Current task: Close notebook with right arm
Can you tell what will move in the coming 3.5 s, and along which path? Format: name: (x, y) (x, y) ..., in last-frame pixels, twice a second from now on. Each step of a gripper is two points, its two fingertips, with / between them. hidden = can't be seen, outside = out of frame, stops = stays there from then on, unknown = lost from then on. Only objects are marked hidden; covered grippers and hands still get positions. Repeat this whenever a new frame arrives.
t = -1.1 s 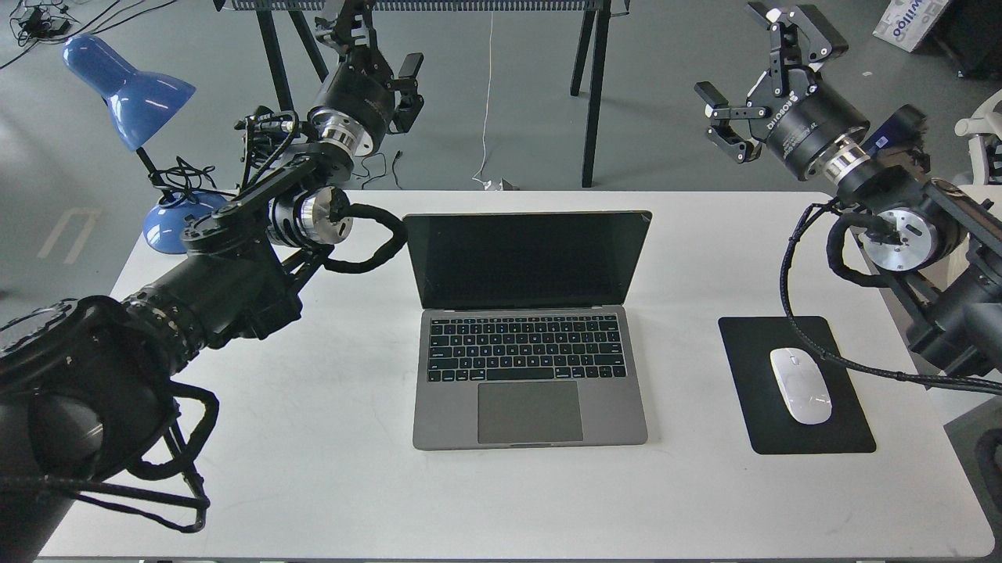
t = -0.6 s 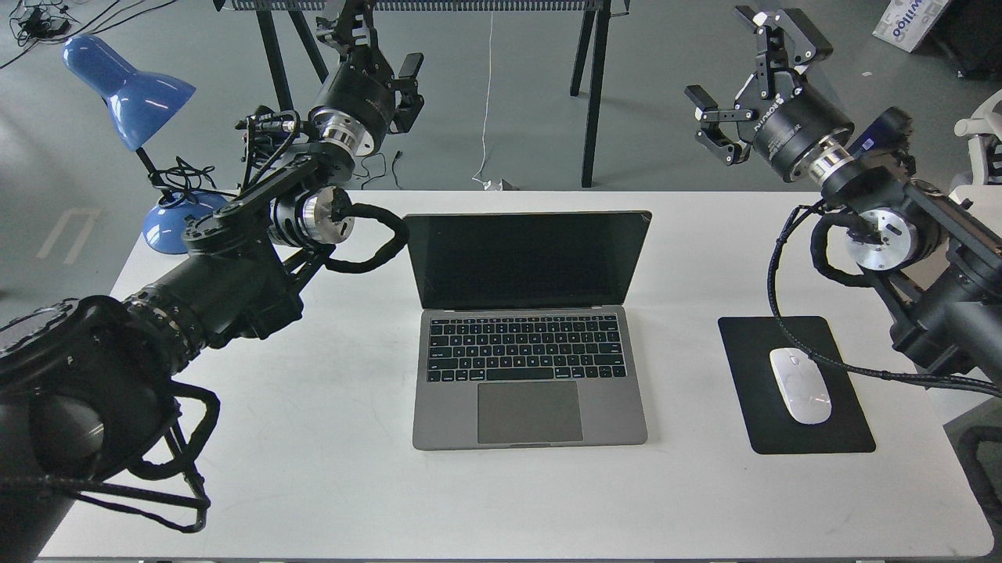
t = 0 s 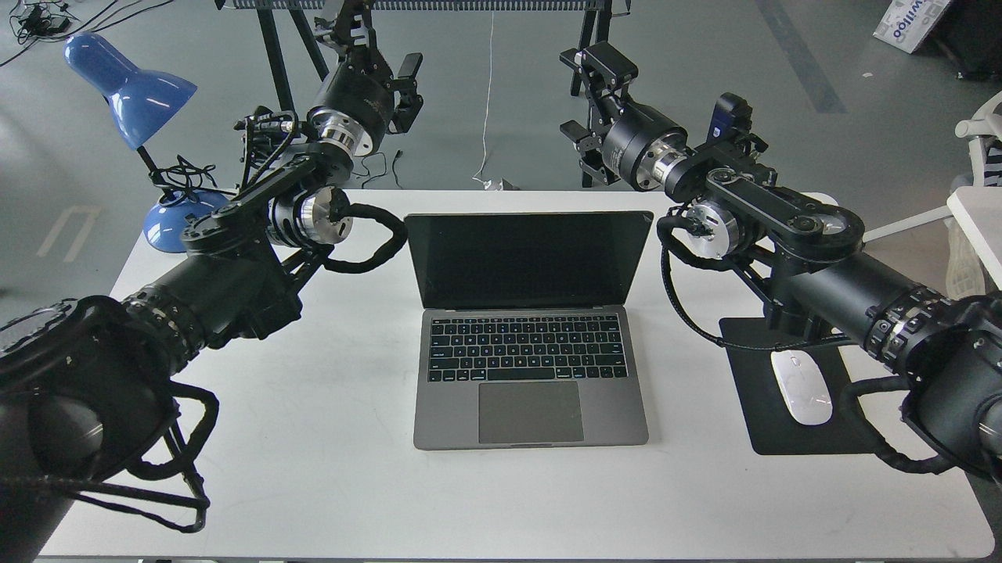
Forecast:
grey laptop: (529, 328) (529, 333) (529, 350) (529, 373) stops
right gripper: (564, 127)/(564, 56) (536, 173)/(520, 111) (522, 222)/(500, 165) (533, 295)/(509, 242) (541, 353)/(517, 302) (564, 310)/(544, 256) (596, 201)/(588, 140) (675, 88)/(689, 9)

